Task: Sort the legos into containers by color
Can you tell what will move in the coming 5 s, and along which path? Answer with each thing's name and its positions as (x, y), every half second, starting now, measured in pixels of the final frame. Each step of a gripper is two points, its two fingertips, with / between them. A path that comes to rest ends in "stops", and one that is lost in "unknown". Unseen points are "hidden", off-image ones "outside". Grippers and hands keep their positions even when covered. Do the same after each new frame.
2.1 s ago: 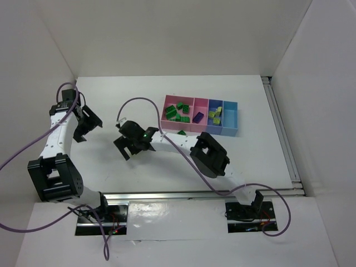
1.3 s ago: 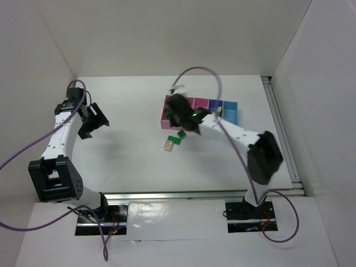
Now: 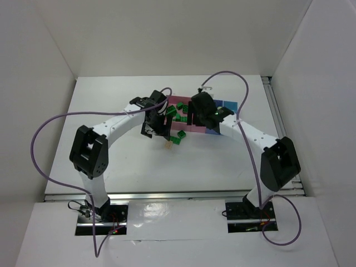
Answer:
tan lego brick: (168, 145) (168, 145) (167, 145) (165, 145) hidden (229, 122) (228, 122) hidden (228, 121) (228, 121) hidden
robot's left gripper: (152, 137)/(167, 139) (128, 124)/(143, 121) (120, 126)/(135, 121) (117, 127)/(132, 122) (130, 127)/(145, 124) (142, 130)/(157, 130) (159, 138)/(173, 139) (141, 135)/(154, 130) (136, 135)/(149, 129) (135, 135)/(148, 129) (137, 137)/(152, 131)
robot's right gripper: (191, 120)/(204, 120) (168, 143)/(183, 142) (157, 145)/(170, 145) (163, 143)/(170, 142) (227, 111)/(233, 115) (229, 114)/(243, 121) (217, 113)/(231, 118) (180, 141)/(194, 137) (175, 138)/(188, 134) (181, 134)/(188, 133) (185, 121)/(192, 120)

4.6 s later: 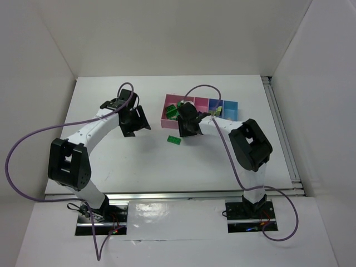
robot's left gripper: (135, 135)/(148, 129) (141, 138)/(156, 133) (138, 143)/(152, 137) (132, 140)/(146, 133) (133, 140)/(147, 132) (132, 139)/(145, 132) (132, 139)/(145, 132) (132, 139)/(146, 131) (132, 140)/(145, 132) (124, 138)/(137, 130) (124, 138)/(138, 130)
robot's right gripper: (182, 134)/(188, 133) (184, 113)/(191, 112) (178, 126)/(190, 124) (171, 139)/(183, 132) (169, 144)/(180, 137) (169, 146)/(180, 138) (166, 144)/(177, 136) (164, 153)/(172, 146) (161, 149)/(168, 144) (170, 139)/(176, 137) (172, 108)/(186, 105)

